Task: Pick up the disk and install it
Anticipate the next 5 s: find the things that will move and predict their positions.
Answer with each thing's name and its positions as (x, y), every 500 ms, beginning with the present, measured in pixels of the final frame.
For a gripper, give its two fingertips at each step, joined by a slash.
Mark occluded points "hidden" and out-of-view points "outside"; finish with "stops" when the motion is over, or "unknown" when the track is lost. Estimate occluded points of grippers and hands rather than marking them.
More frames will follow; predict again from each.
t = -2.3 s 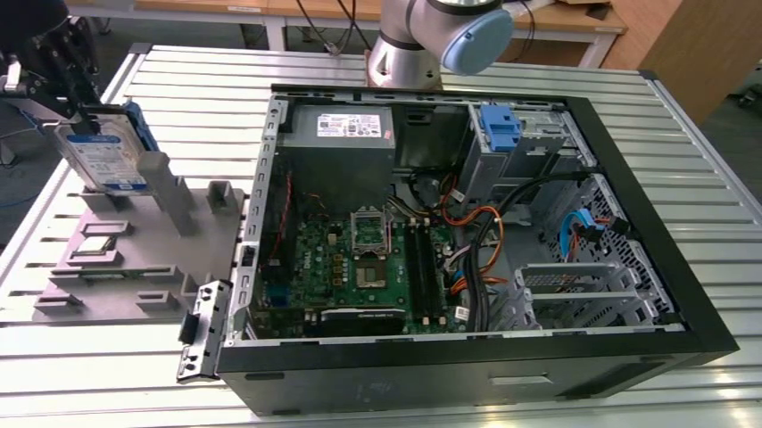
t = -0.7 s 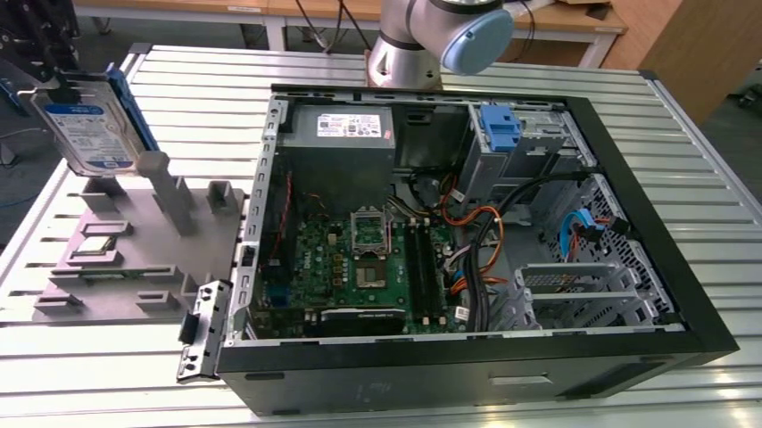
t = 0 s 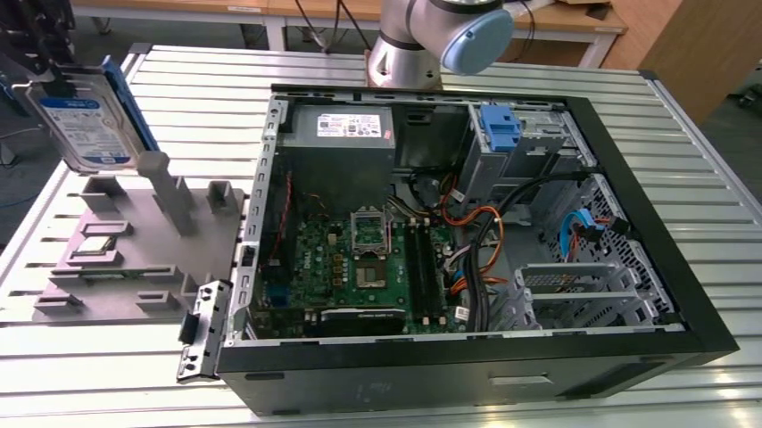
hard disk in blue caddy: (89, 117) (84, 105) (79, 95) (74, 86) (72, 84) (71, 83) (71, 81) (68, 76) (63, 68) (59, 60) (55, 53)
gripper: (82, 91)/(73, 106) (75, 79)/(66, 94) (67, 67)/(58, 81) (61, 56)/(51, 71) (59, 52)/(48, 67) (59, 52)/(48, 67) (59, 52)/(48, 67) (56, 47)/(45, 62) (49, 36)/(38, 51) (43, 26)/(31, 41) (37, 16)/(25, 31)

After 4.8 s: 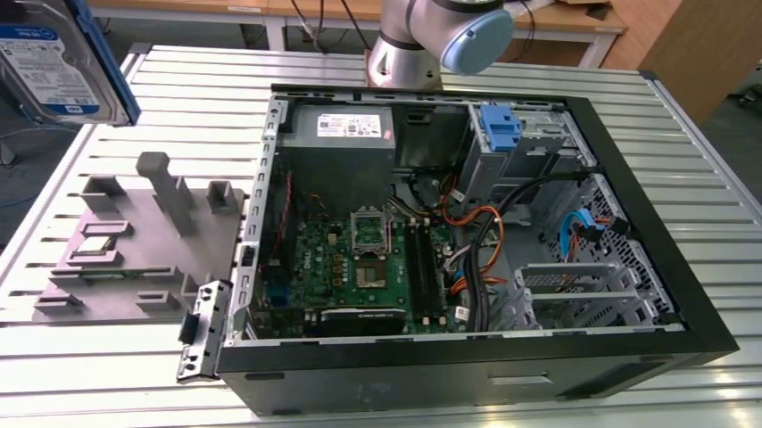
hard disk in blue caddy: (56, 55) (52, 50) (52, 50) (52, 49) (51, 46) (49, 44) (47, 42) stops
gripper: (39, 20)/(27, 34) (36, 14)/(24, 29) (36, 14)/(24, 29) (35, 12)/(22, 27) (33, 10)/(21, 24) (33, 9)/(21, 24) (32, 7)/(19, 21) (28, 1)/(15, 15) stops

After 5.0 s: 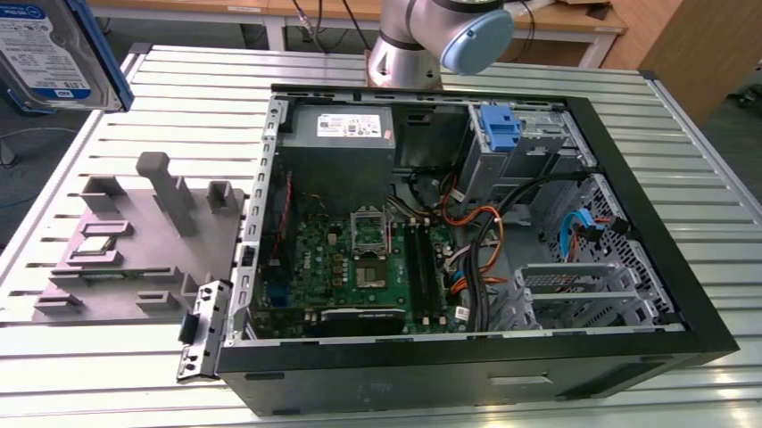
hard disk in blue caddy: (45, 37) (50, 37) (60, 37) (74, 38) (81, 38) (83, 36) (82, 33) (81, 31) (86, 30) (94, 30) (103, 30)
gripper: outside/(13, 12) outside/(18, 12) outside/(32, 13) outside/(48, 13) outside/(59, 14) outside/(59, 13) outside/(56, 6) outside/(54, 4) outside/(58, 4) outside/(68, 4) outside/(76, 4)

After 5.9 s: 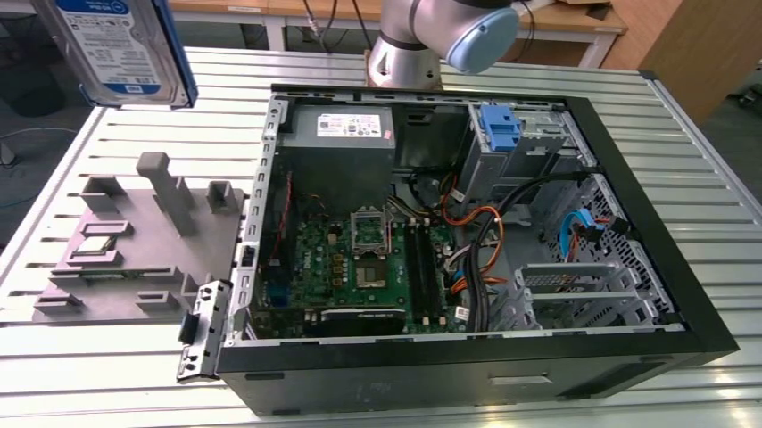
hard disk in blue caddy: (118, 31) (119, 29) (121, 27) (122, 25) (124, 24) (127, 24) (129, 24) (130, 24) (132, 24) stops
gripper: outside/(99, 5) outside/(106, 5) outside/(105, 2) outside outside outside outside outside outside stops

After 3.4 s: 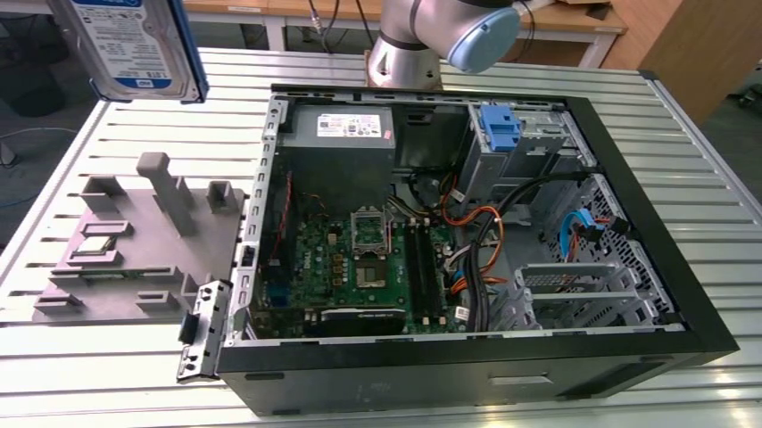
hard disk in blue caddy: (130, 24) (132, 24) (134, 24) (136, 24) (142, 24) (148, 24) (154, 24) (164, 24) (175, 25) (187, 25) (196, 25)
gripper: outside outside outside outside outside outside outside outside outside outside outside/(186, 0)

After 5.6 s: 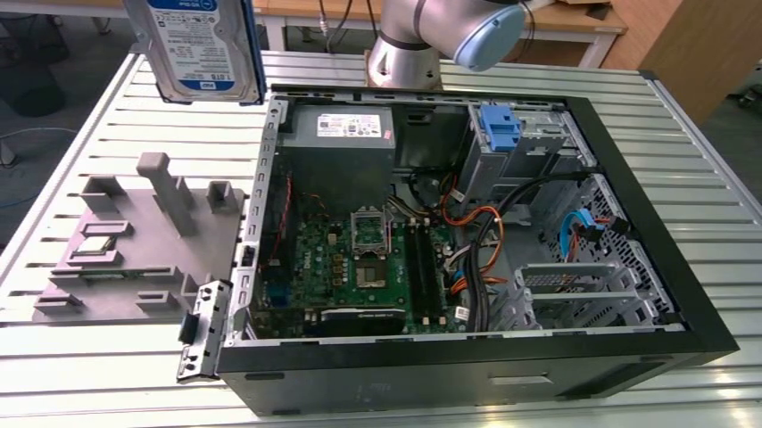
hard disk in blue caddy: (198, 25) (199, 25) (204, 25) (212, 26) (216, 26) (218, 26) (219, 26) (227, 27) (237, 27) (249, 28) (263, 29)
gripper: outside/(188, 0) outside/(188, 0) outside/(193, 0) outside/(203, 1) outside/(208, 1) outside/(210, 1) outside/(210, 1) outside/(215, 1) outside/(228, 2) outside/(244, 3) outside/(261, 4)

